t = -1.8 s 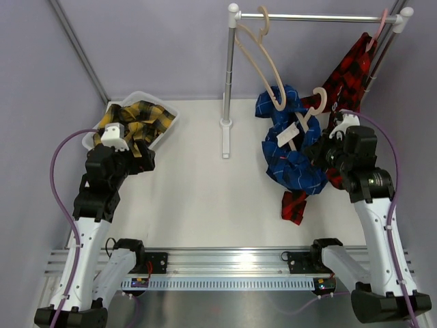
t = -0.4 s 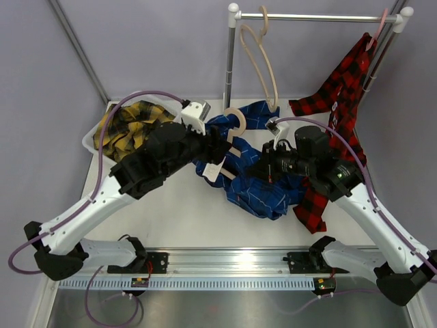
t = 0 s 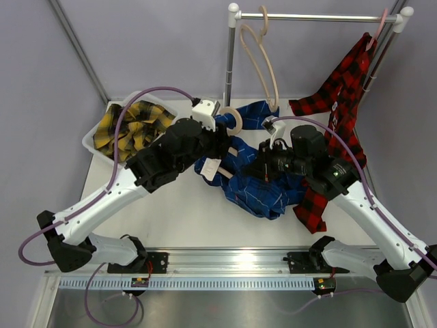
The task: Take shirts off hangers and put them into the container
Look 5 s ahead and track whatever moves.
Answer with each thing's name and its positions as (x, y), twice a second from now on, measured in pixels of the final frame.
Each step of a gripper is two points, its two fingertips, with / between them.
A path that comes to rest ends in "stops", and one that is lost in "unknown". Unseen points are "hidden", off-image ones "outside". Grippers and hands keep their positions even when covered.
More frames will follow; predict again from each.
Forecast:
blue plaid shirt: (249, 165) (249, 165) (248, 165) (232, 164) (221, 165) (210, 165) (205, 165) (204, 165) (204, 165) (209, 165) (215, 166)
beige plastic hanger: (227, 152) (227, 152) (226, 152) (205, 156) (195, 157) (185, 155) (181, 153) (180, 152) (180, 152) (185, 151) (194, 150)
robot's left gripper: (218, 136)/(232, 140) (226, 137)/(236, 140) (227, 136)/(230, 137) (207, 141)/(211, 142) (197, 139)/(201, 139) (187, 137)/(191, 138) (185, 136)/(188, 136) (183, 135)/(186, 135) (183, 135)/(186, 135) (189, 135)/(193, 136) (195, 134)/(198, 135)
robot's right gripper: (244, 171)/(245, 170) (244, 171)/(245, 170) (243, 169)/(245, 168) (242, 158)/(256, 149) (222, 167)/(236, 161) (214, 171)/(228, 168) (205, 170)/(216, 169) (206, 174)/(216, 173) (207, 166)/(208, 166) (244, 159)/(244, 159) (272, 167)/(272, 167)

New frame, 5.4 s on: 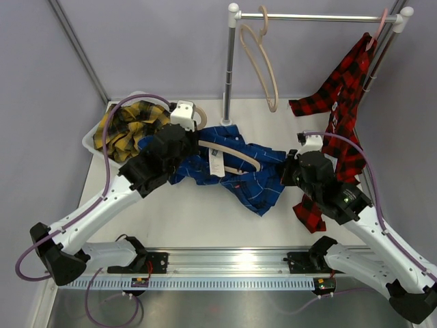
blue plaid shirt: (218, 166) (224, 169) (223, 174) (223, 174) (223, 174) (223, 174) (221, 174) (220, 173) (218, 173) stops
beige plastic hanger: (198, 150) (200, 153) (207, 157) (214, 161) (212, 163) (216, 163) (221, 164) (225, 166) (234, 163) (270, 137) (307, 110)
robot's left gripper: (194, 132)/(197, 132) (194, 132)/(197, 133) (209, 138)/(212, 139) (214, 142)/(217, 143) (214, 142)/(217, 143) (200, 135)/(224, 144) (189, 142)/(210, 151) (201, 154)/(208, 156) (185, 148)/(186, 148) (175, 150)/(175, 150) (179, 151)/(179, 151)
robot's right gripper: (279, 167)/(279, 167) (277, 175)/(277, 175) (273, 169)/(291, 165) (243, 172)/(257, 163) (238, 174)/(239, 173) (244, 173)/(244, 173) (245, 173)/(245, 173) (246, 175)/(246, 175) (260, 182)/(260, 182) (296, 181)/(296, 181) (324, 148)/(324, 148)

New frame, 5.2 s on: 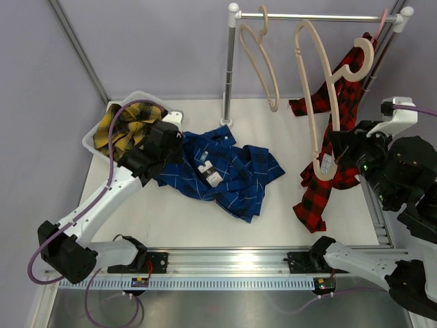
blue plaid shirt: (216, 171) (216, 171) (216, 171) (217, 171) (220, 173) (226, 175) (225, 174) (225, 171) (213, 152) (150, 127) (128, 134)
beige plastic hanger: (324, 98) (308, 82) (294, 56) (289, 63) (292, 63) stops
robot's left gripper: (179, 151)/(180, 151) (179, 150)/(179, 150) (180, 150)/(181, 150) (183, 151)/(183, 152) (207, 160)/(207, 161) (244, 180)/(246, 181) (224, 186)/(246, 191) (234, 187)/(235, 187) (211, 165)/(211, 165) (116, 67)/(117, 67) (108, 88)/(109, 88)
robot's right gripper: (331, 132)/(331, 132) (308, 118)/(308, 118) (302, 74)/(302, 74) (295, 79)/(295, 79) (294, 88)/(315, 89) (303, 136)/(330, 137) (301, 161)/(325, 160) (299, 162)/(323, 160) (298, 162)/(322, 160) (296, 163)/(320, 160) (294, 164)/(317, 161)

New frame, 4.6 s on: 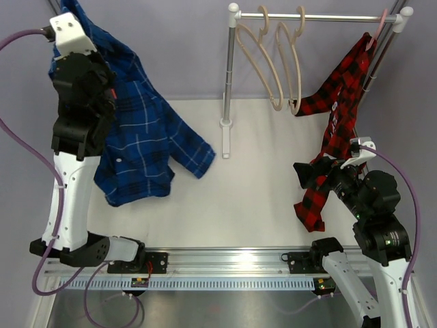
blue plaid shirt: (128, 120) (128, 139) (127, 157) (130, 156) (127, 154) (125, 154) (125, 154) (126, 152) (128, 149) (130, 145) (130, 143)
robot's left gripper: (90, 55)/(91, 54) (124, 110)/(125, 110) (139, 136)/(140, 136) (104, 109)/(128, 97) (144, 176)/(167, 168) (146, 190)/(169, 184) (138, 185)/(159, 178) (146, 179)/(146, 178) (115, 100)/(115, 100) (126, 113)/(126, 113) (119, 123)/(138, 116)
robot's right gripper: (296, 163)/(319, 160) (294, 164)/(317, 161) (292, 164)/(314, 160) (293, 166)/(315, 162) (291, 169)/(313, 163) (289, 174)/(311, 166) (289, 176)/(311, 167) (289, 177)/(311, 168) (286, 174)/(308, 166) (283, 171)/(305, 164) (284, 171)/(306, 165)

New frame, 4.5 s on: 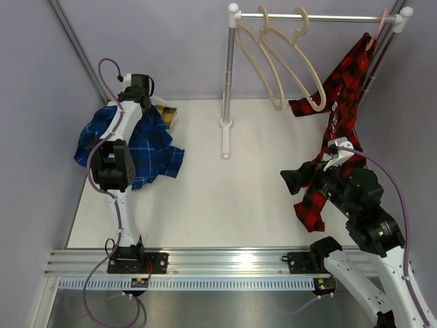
blue plaid shirt: (130, 145) (130, 143) (131, 141) (130, 140) (130, 140) (130, 140) (134, 133) (131, 126) (137, 132) stops
robot's left gripper: (128, 116)/(128, 116) (118, 121)/(138, 113) (104, 137)/(127, 121) (128, 187)/(144, 173) (131, 188)/(145, 173) (136, 180)/(139, 176) (130, 155)/(130, 154) (126, 102)/(126, 102) (146, 122)/(146, 122) (143, 125)/(148, 121) (129, 120)/(146, 107)
robot's right gripper: (282, 171)/(305, 164) (284, 172)/(306, 165) (287, 177)/(308, 167) (284, 180)/(305, 169) (284, 181)/(304, 170) (284, 181)/(304, 170) (283, 181)/(303, 170) (281, 179)/(301, 169) (278, 175)/(299, 167) (281, 177)/(302, 168) (283, 178)/(304, 168)

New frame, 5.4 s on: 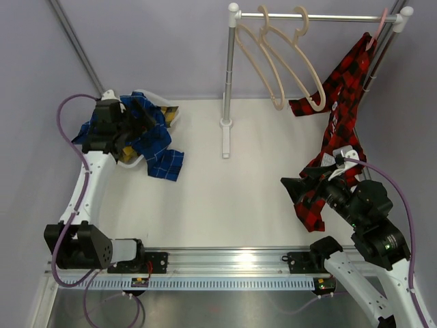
blue plaid shirt: (132, 131) (132, 131) (131, 128) (130, 127) (122, 119) (114, 111) (117, 114) (120, 117) stops
robot's left gripper: (134, 133)/(154, 121) (142, 181)/(161, 170) (145, 168)/(161, 160) (152, 160)/(155, 159) (147, 128)/(147, 128) (122, 91)/(122, 91) (133, 123)/(136, 121) (114, 112)/(134, 101) (86, 133)/(102, 115) (89, 139)/(100, 122) (107, 124)/(107, 124)
robot's right gripper: (283, 178)/(303, 168) (282, 179)/(303, 169) (283, 179)/(304, 169) (282, 179)/(303, 169) (282, 179)/(302, 169) (278, 177)/(298, 168) (275, 176)/(296, 167) (277, 177)/(298, 168) (279, 177)/(299, 168) (277, 179)/(297, 169) (274, 179)/(293, 169)

